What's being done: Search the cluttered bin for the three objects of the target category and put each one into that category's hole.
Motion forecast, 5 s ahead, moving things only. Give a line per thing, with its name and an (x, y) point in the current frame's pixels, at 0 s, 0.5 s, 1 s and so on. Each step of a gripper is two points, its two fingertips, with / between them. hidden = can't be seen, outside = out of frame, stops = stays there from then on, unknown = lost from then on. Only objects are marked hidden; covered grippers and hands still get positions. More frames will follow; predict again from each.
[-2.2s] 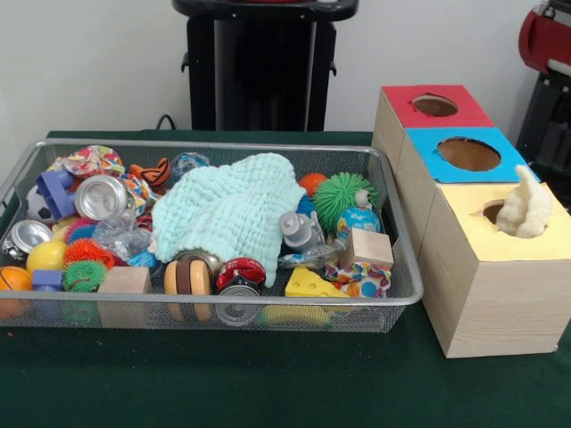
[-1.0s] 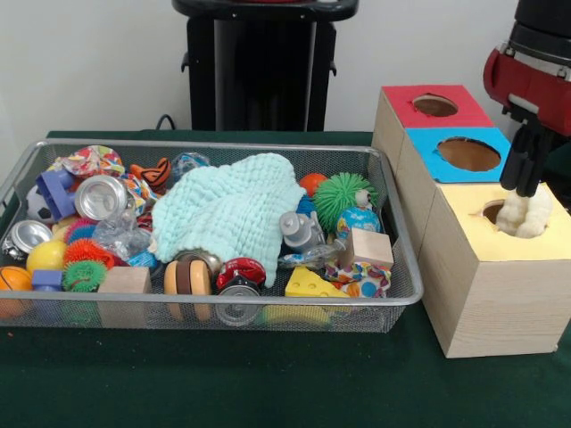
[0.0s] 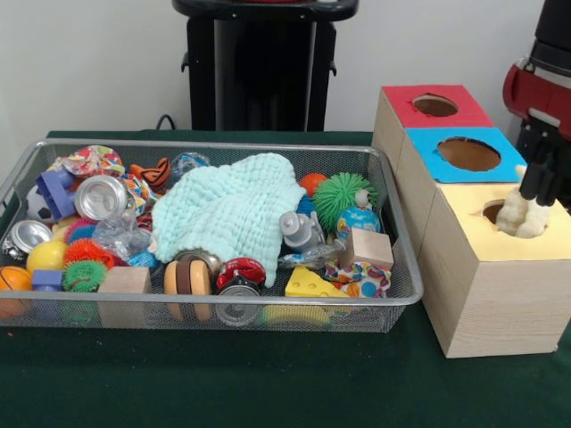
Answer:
cream knitted cloth: (525, 210) (524, 209) (523, 211) (525, 209) (526, 209) (526, 208) (512, 207) (497, 205) (499, 212) (503, 218) (505, 218)
gripper: (526, 197)/(526, 197) (544, 240)/(544, 240) (537, 275)/(537, 275) (549, 255)/(549, 255) (565, 226)/(565, 226) (562, 223)/(562, 223) (521, 215)/(521, 215) (488, 219)/(488, 219) (488, 251)/(488, 251) (510, 271)/(510, 271) (508, 271)/(508, 271)

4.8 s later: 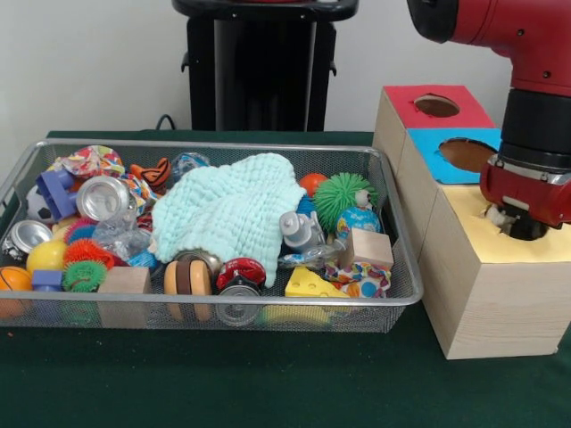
gripper: (509, 271)/(509, 271) (510, 268)/(510, 268) (513, 265)/(513, 265) (515, 252)/(515, 252) (521, 203)/(521, 203) (541, 173)/(541, 173) (550, 169)/(550, 169) (540, 171)/(540, 171) (538, 172)/(538, 172) (530, 174)/(530, 174) (520, 175)/(520, 175)

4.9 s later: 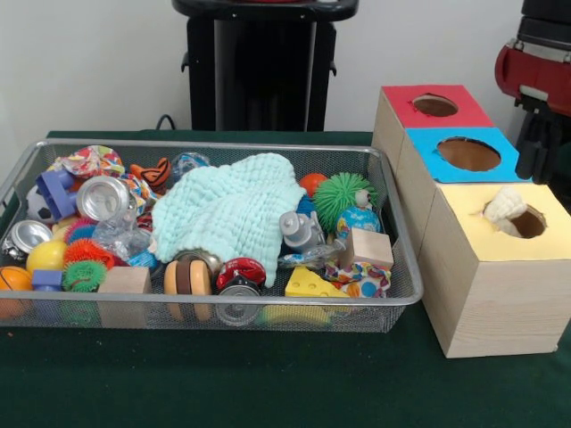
gripper: (522, 175)/(522, 175) (516, 176)/(516, 176) (514, 177)/(514, 177) (511, 180)/(511, 180) (498, 194)/(498, 194) (482, 202)/(482, 202) (483, 210)/(483, 210) (509, 209)/(509, 209) (524, 208)/(524, 208) (505, 217)/(505, 217) (513, 210)/(513, 210)

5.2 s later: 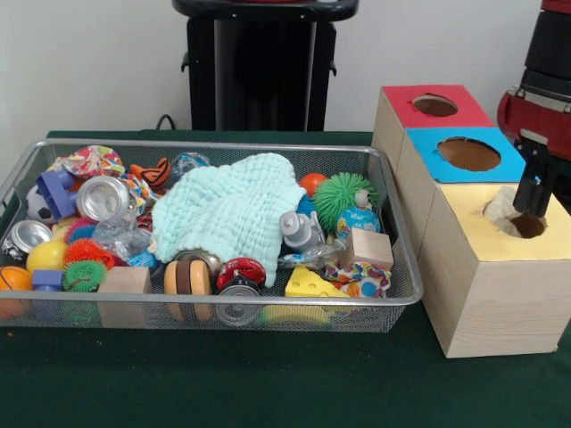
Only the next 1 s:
gripper: (519, 209)/(519, 209) (510, 213)/(510, 213) (489, 214)/(489, 214)

